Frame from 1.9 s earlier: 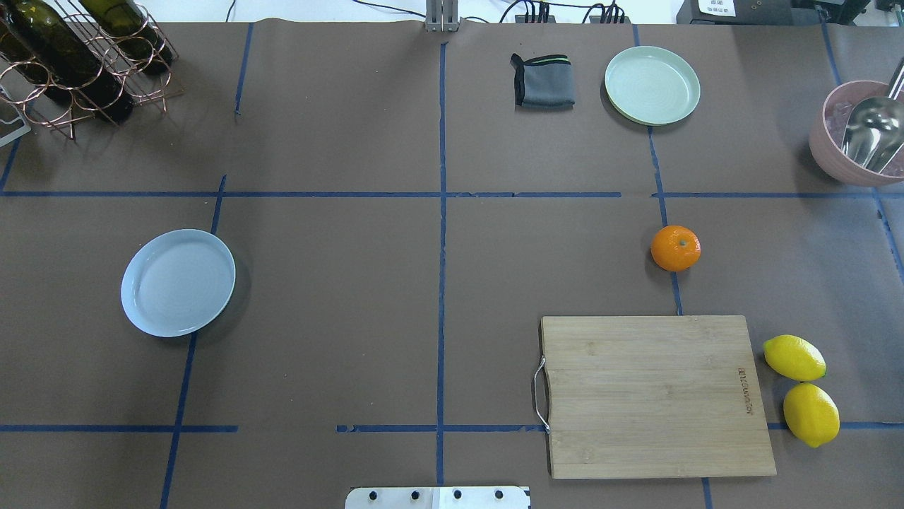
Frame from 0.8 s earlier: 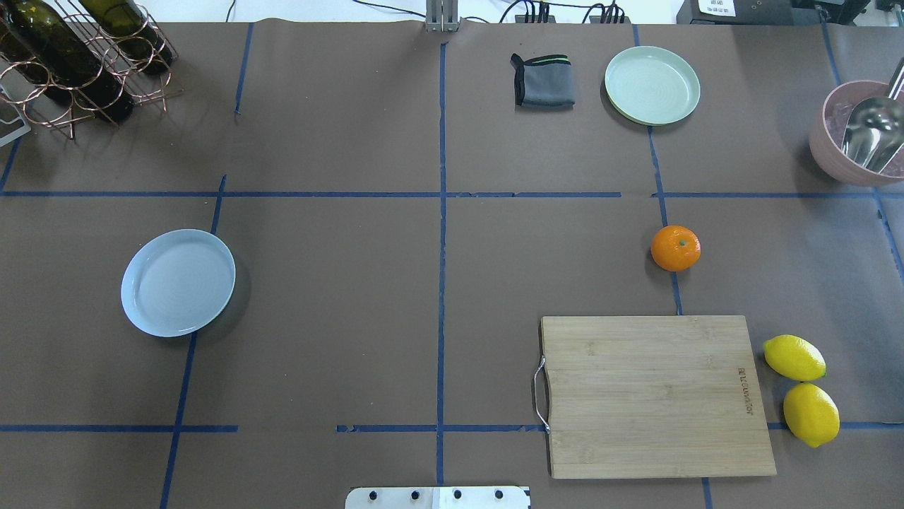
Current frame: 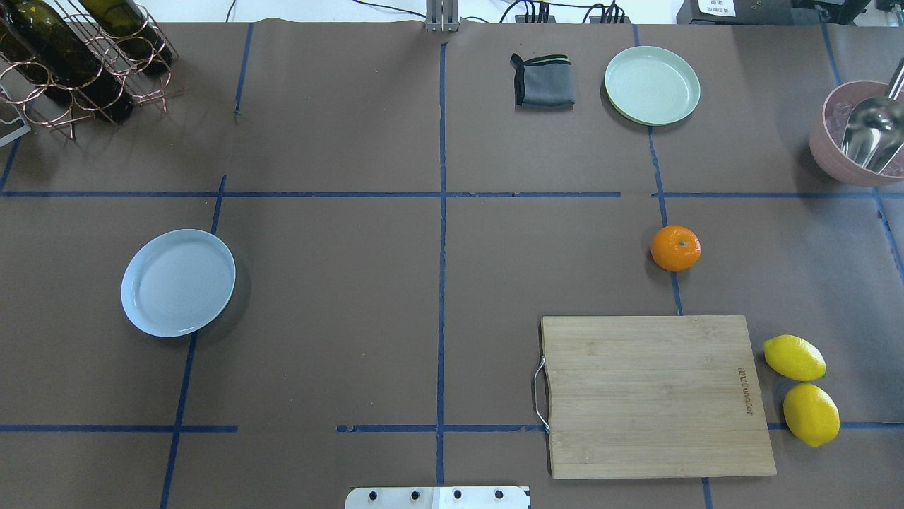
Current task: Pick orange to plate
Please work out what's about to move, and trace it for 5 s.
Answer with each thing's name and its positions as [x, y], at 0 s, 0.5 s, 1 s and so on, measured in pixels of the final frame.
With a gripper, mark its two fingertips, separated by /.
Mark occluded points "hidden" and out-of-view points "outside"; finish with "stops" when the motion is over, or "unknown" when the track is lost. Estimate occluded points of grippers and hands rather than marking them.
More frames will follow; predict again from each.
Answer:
light blue plate: [178, 283] [178, 283] [178, 283] [178, 283] [178, 283] [178, 283] [180, 283] [204, 277] [290, 245] [376, 213] [434, 223]
robot's left gripper: outside outside outside [51, 256]/[81, 256] [112, 268]/[138, 266] [119, 273]/[140, 271] [126, 278]/[146, 277] [141, 277]/[146, 276] [185, 254]/[186, 254] [310, 213]/[311, 213] [384, 222]/[385, 222]

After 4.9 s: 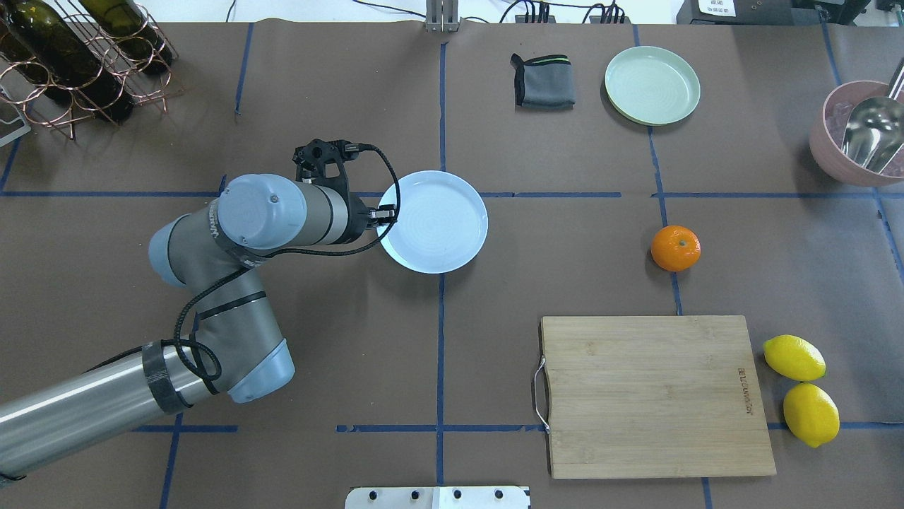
robot's left gripper: [378, 220]/[379, 220] [394, 228]/[396, 228] [378, 233]/[413, 230] [297, 196]/[349, 204] [59, 143]/[113, 156] outside outside outside stops
robot's right gripper: outside outside outside outside outside [836, 173]/[885, 159] [782, 174]/[832, 162] [713, 208]/[765, 197] [668, 235]/[721, 224] [658, 253]/[710, 241] [653, 260]/[704, 248]

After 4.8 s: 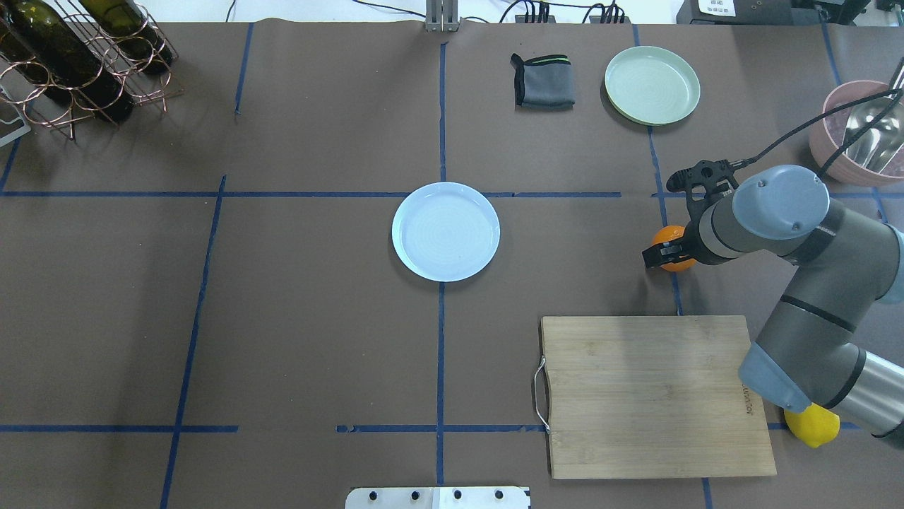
orange: [675, 247] [673, 247] [672, 247] [662, 241] [647, 229] [522, 201] [444, 209] hidden hidden hidden [448, 225]
robot's right gripper: [656, 259]/[707, 246] [650, 259]/[700, 246] [644, 251]/[693, 238] [645, 248]/[690, 236] [601, 217]/[645, 209] [495, 192]/[541, 191] [427, 207]/[469, 208] [432, 212]/[472, 213] [431, 221]/[473, 222] [421, 208]/[471, 208] [494, 163]/[548, 155]

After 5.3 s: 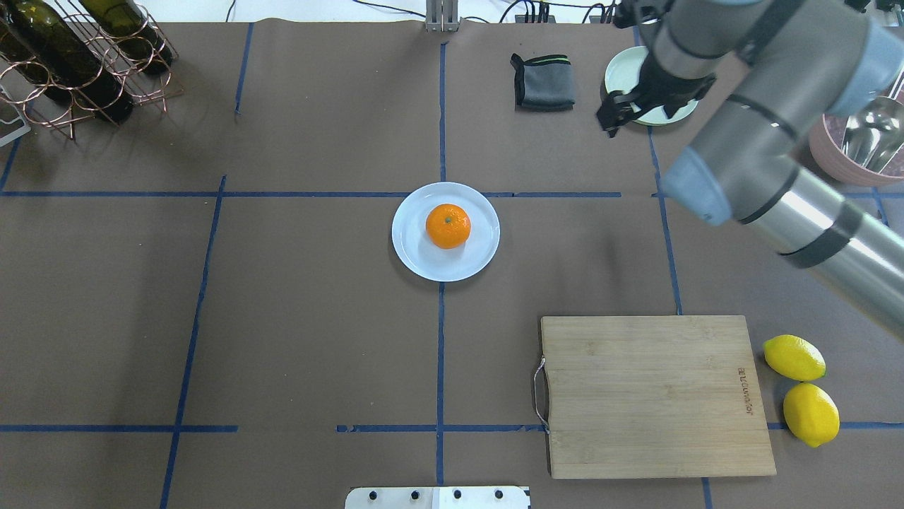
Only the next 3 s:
robot's right gripper: [609, 132]/[662, 115] [822, 128]/[868, 103] outside outside stops

